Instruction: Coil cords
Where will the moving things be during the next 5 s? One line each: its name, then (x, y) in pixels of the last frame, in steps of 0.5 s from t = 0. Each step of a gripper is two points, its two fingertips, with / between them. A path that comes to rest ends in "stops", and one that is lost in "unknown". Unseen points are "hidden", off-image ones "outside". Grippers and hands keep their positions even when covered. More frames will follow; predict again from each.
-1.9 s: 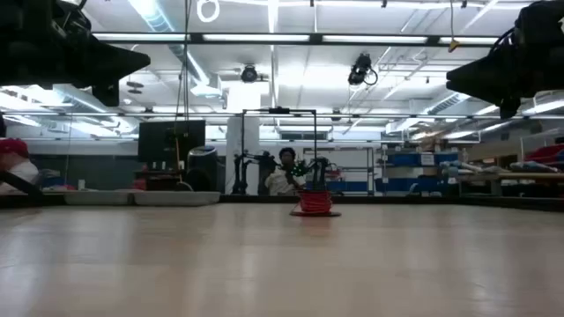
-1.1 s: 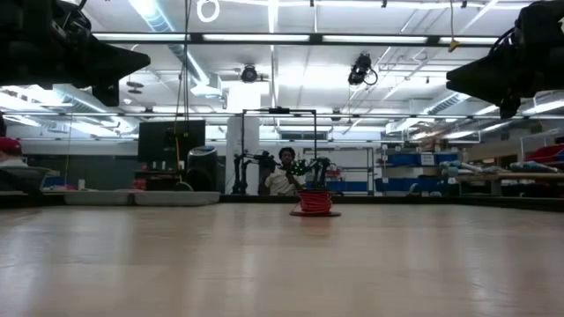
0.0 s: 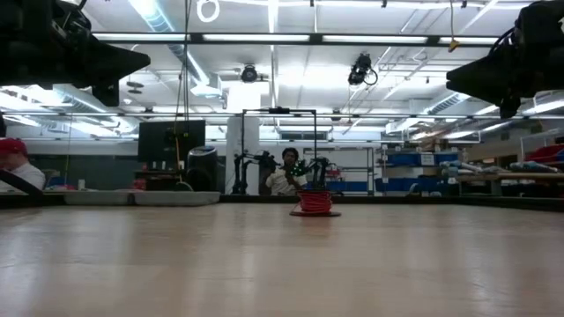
robot's left gripper: (148, 61)/(148, 61) (148, 61)/(148, 61) (148, 61)/(148, 61) (148, 61)/(148, 61) (148, 60)/(148, 60) (148, 57)/(148, 57) (150, 58)/(150, 58) (153, 71)/(153, 71) (156, 71)/(156, 71) (169, 74)/(169, 74) (172, 83)/(172, 83)
robot's right gripper: (447, 78)/(447, 85) (447, 78)/(447, 85) (447, 78)/(447, 85) (447, 78)/(447, 85) (447, 78)/(447, 85) (447, 75)/(447, 83) (446, 77)/(447, 84) (437, 87)/(440, 92) (410, 97)/(414, 101) (384, 111)/(386, 115) (356, 125)/(357, 127)

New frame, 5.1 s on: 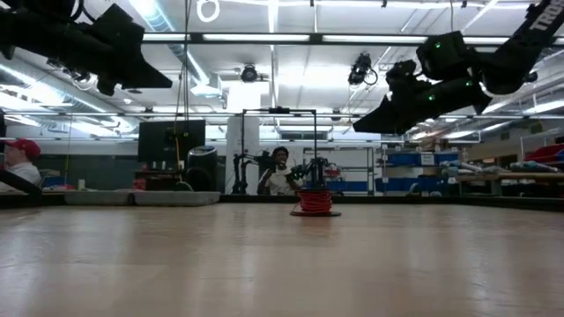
robot's left gripper: (172, 85)/(172, 85) (183, 99)/(183, 99) (204, 109)/(204, 109) (219, 120)/(219, 120) (222, 114)/(222, 114) (222, 120)/(222, 120) (231, 94)/(231, 94) (222, 92)/(222, 92) (202, 77)/(202, 77) stops
robot's right gripper: (353, 127)/(354, 129) (339, 140)/(339, 143) (330, 138)/(328, 142) (327, 150)/(325, 154) (322, 161)/(320, 163) (331, 154)/(328, 153) (315, 130)/(317, 136) (313, 125)/(319, 137) (313, 124)/(320, 137) stops

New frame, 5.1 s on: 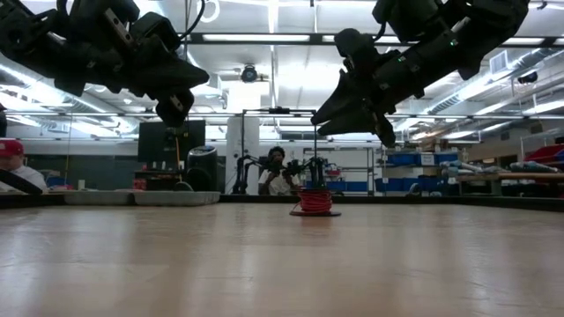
robot's left gripper: (205, 78)/(205, 78) (199, 103)/(199, 103) (223, 113)/(223, 113) (235, 146)/(235, 146) (268, 151)/(268, 151) (267, 155)/(267, 155) (270, 157)/(270, 157) (264, 159)/(264, 159) (260, 169)/(260, 169) (272, 157)/(272, 157) (267, 161)/(267, 161)
robot's right gripper: (312, 123)/(318, 132) (326, 143)/(332, 152) (341, 159)/(345, 168) (349, 164)/(353, 174) (349, 167)/(353, 175) (353, 175)/(356, 181) (346, 177)/(346, 178) (336, 171)/(332, 169) (340, 165)/(335, 158) (338, 158)/(333, 151) (342, 160)/(341, 158)

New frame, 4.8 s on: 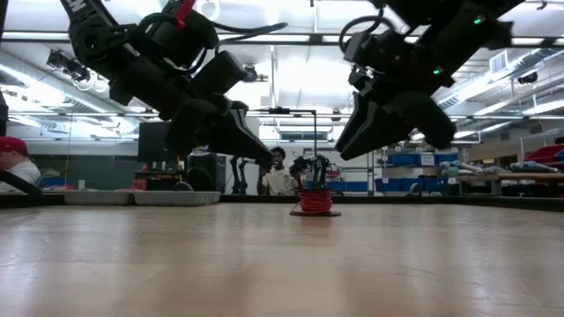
black spool of red wire: (315, 203) (315, 203) (315, 203) (315, 203) (315, 203) (315, 203) (315, 203) (315, 203) (314, 202) (311, 200) (308, 190)
robot's left gripper: (268, 160)/(268, 160) (268, 159)/(268, 159) (255, 176)/(255, 176) (267, 192)/(267, 192) (277, 188)/(277, 188) (275, 194)/(275, 197) (288, 188)/(286, 193) (284, 189)/(283, 195) (280, 189)/(280, 196) (280, 189)/(280, 196) (274, 186)/(272, 193)
robot's right gripper: (343, 157)/(338, 150) (346, 169)/(348, 172) (347, 168)/(350, 179) (347, 172)/(351, 183) (344, 172)/(350, 184) (351, 180)/(354, 191) (341, 166)/(348, 183) (335, 183)/(344, 200) (321, 178)/(330, 196) (317, 187)/(322, 198) (316, 186)/(317, 186)

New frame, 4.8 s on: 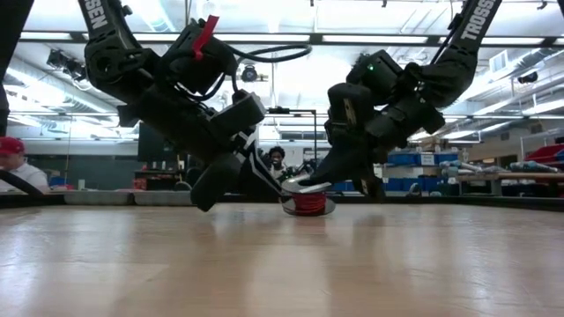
black spool of red wire: (308, 196) (309, 181) (306, 153) (300, 117) (301, 100) (300, 93) (297, 88) (293, 93) (292, 95) (289, 95) (285, 95)
robot's left gripper: (277, 193)/(276, 200) (265, 177)/(264, 183) (262, 128)/(263, 131) (270, 105)/(271, 105) (277, 97)/(277, 94) (278, 96)/(278, 92) (279, 93)/(279, 92) (278, 97)/(278, 97) (276, 99)/(276, 99) (271, 91)/(271, 91) (271, 91)/(271, 91)
robot's right gripper: (316, 185)/(316, 186) (317, 176)/(317, 177) (315, 129)/(315, 129) (309, 98)/(309, 98) (309, 79)/(309, 79) (310, 82)/(310, 82) (307, 74)/(307, 74) (311, 75)/(309, 82) (341, 95)/(342, 97) (347, 100)/(350, 99) (348, 105)/(350, 103)

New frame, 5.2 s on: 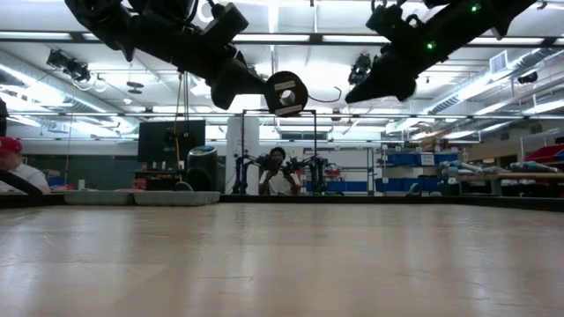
black spool of red wire: (285, 94) (288, 89) (289, 87) (290, 83) (291, 80) (290, 81) (285, 84) (294, 62) (295, 46) (279, 69) (277, 72)
robot's left gripper: (272, 91)/(272, 91) (274, 86)/(274, 86) (274, 84)/(274, 84) (276, 78)/(276, 78) (276, 78)/(276, 78) (276, 78)/(276, 78) (268, 85)/(268, 85) (279, 62)/(279, 62) (283, 48)/(283, 48) (262, 75)/(262, 75) (261, 72)/(261, 72)
robot's right gripper: (345, 99)/(347, 97) (341, 93)/(343, 94) (341, 99)/(343, 101) (337, 86)/(337, 90) (338, 80)/(338, 83) (339, 84)/(339, 85) (326, 46)/(326, 46) (309, 54)/(309, 54) (338, 78)/(338, 78) (363, 57)/(363, 57) (340, 19)/(340, 19)

